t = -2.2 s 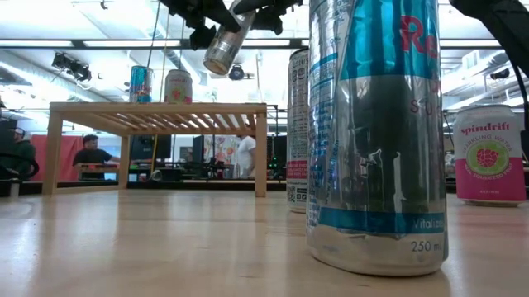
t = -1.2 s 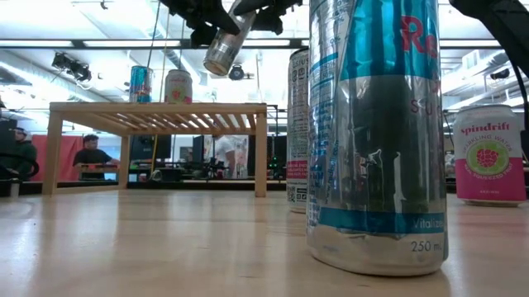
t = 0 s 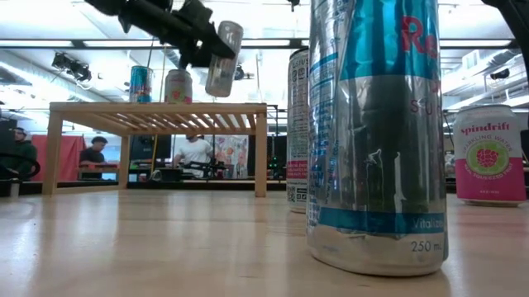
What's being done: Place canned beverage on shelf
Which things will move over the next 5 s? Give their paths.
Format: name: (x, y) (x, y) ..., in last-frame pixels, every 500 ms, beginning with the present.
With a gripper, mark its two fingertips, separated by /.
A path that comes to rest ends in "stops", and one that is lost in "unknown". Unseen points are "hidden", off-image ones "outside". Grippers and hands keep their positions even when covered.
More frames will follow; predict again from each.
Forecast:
slim silver-white can: (224, 59) (225, 69) (223, 72) (221, 74) stops
robot's left gripper: (226, 65)/(233, 55) (227, 74)/(235, 65) (223, 77)/(233, 68) (221, 81)/(233, 69) (222, 76)/(234, 66) (228, 56)/(239, 44) (227, 27)/(239, 14) outside outside outside outside
robot's right gripper: outside outside outside outside outside outside outside (243, 20)/(245, 31) (232, 42)/(237, 51) (226, 46)/(231, 55) (219, 54)/(225, 63)

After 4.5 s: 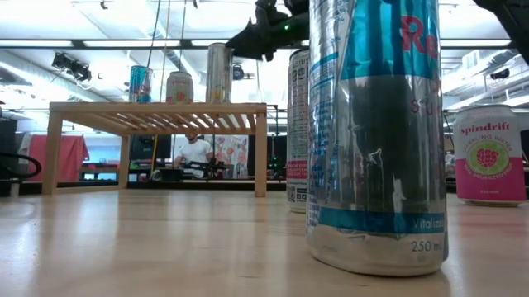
robot's right gripper: (226, 46)/(231, 55) (219, 54)/(225, 63) (212, 55)/(220, 65) (212, 59)/(221, 67) (211, 58)/(225, 65) (209, 66)/(224, 72) stops

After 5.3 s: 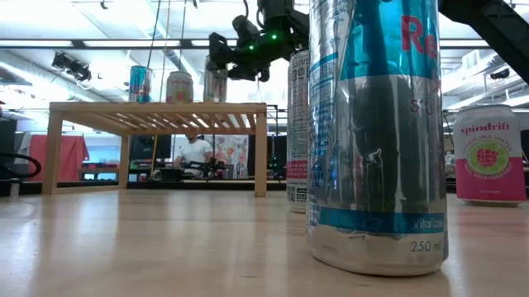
robot's right gripper: (207, 66)/(225, 75) (209, 70)/(229, 77) (209, 69)/(230, 76) (217, 53)/(237, 60) (251, 1)/(265, 13) outside outside outside outside outside outside

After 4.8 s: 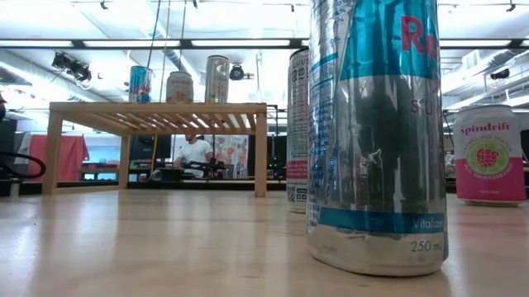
blue and silver Red Bull can: (376, 118) (376, 118) (376, 118) (376, 118) (372, 118) (341, 100) (274, 55) (208, 11) (187, 4) (207, 14) (214, 42)
robot's right gripper: outside outside outside outside/(389, 13) outside/(350, 47) (375, 24)/(342, 75) (344, 29)/(327, 71) outside outside/(203, 4) outside/(218, 11) (215, 22)/(223, 36)

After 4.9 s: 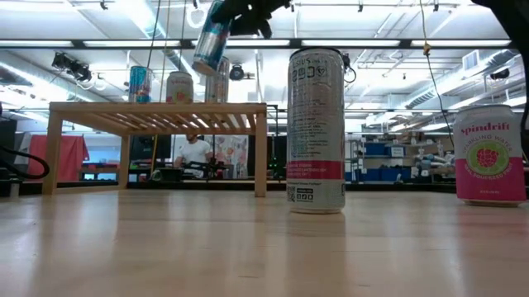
blue and silver Red Bull can: (213, 38) (218, 61) (219, 68) (219, 72) (224, 74) stops
robot's left gripper: outside outside outside outside outside outside outside outside outside outside (207, 2)/outside
robot's right gripper: (213, 18)/(222, 32) (218, 45)/(226, 56) (218, 55)/(225, 66) (217, 54)/(224, 64) (217, 54)/(225, 65) (217, 47)/(225, 58) (217, 38)/(225, 49) (221, 29)/(230, 38) outside/(250, 1) outside outside

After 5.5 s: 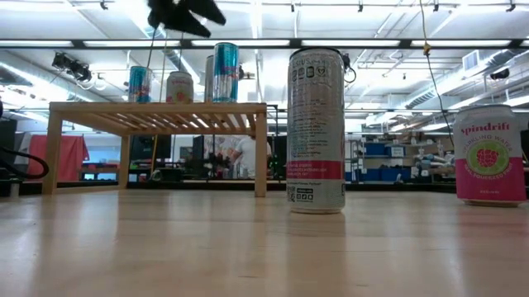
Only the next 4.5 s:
blue and silver Red Bull can: (225, 75) (225, 75) (225, 75) (225, 75) (226, 75) (226, 76) (217, 67) (188, 55) (163, 54) (139, 56)
robot's left gripper: (209, 33)/(224, 20) (204, 67)/(222, 61) (213, 70)/(230, 61) (217, 71)/(233, 60) (219, 74)/(234, 65) (220, 73)/(232, 67) (214, 61)/(224, 54) (187, 52)/(194, 44) (154, 44)/(159, 35) (133, 52)/(139, 45)

